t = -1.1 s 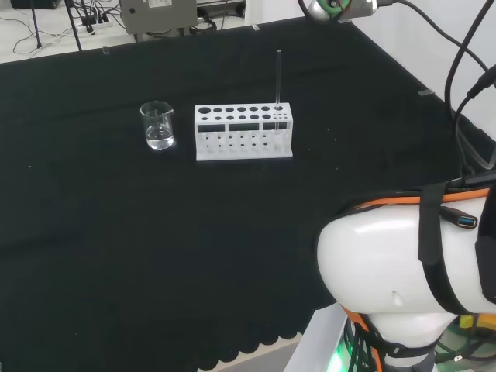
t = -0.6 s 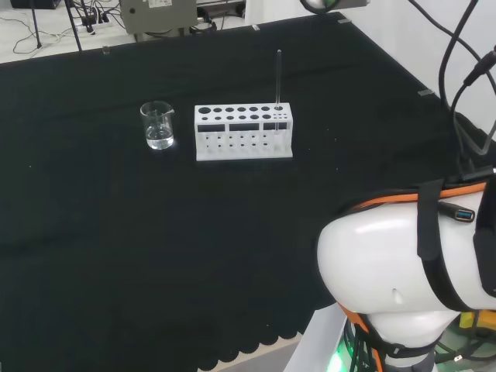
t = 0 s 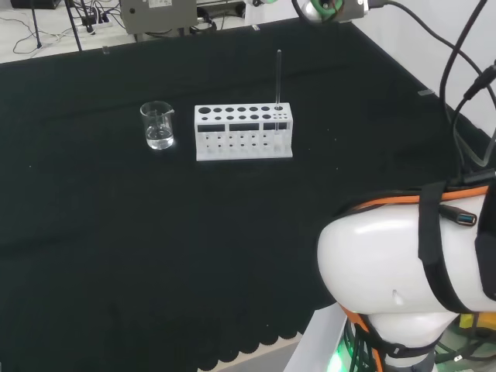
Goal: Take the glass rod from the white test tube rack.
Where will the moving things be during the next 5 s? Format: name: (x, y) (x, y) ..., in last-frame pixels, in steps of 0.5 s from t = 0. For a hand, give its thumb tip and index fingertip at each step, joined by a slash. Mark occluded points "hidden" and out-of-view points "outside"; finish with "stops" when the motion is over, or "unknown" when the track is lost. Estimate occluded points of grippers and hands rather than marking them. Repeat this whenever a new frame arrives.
robot hand: outside outside outside outside outside (274, 16)/(266, 13) (274, 26)/(266, 23) (274, 39)/(268, 34) (275, 57)/(269, 51) (275, 64)/(270, 58) (276, 67)/(272, 61)

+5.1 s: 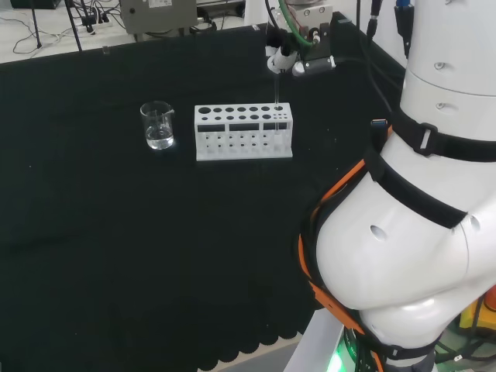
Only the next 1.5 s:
clear glass rod: (277, 98) (276, 88) (276, 78) (277, 70)
robot hand: (276, 68)/(272, 62) (276, 57)/(270, 51) (277, 46)/(270, 41) (279, 36)/(273, 31)

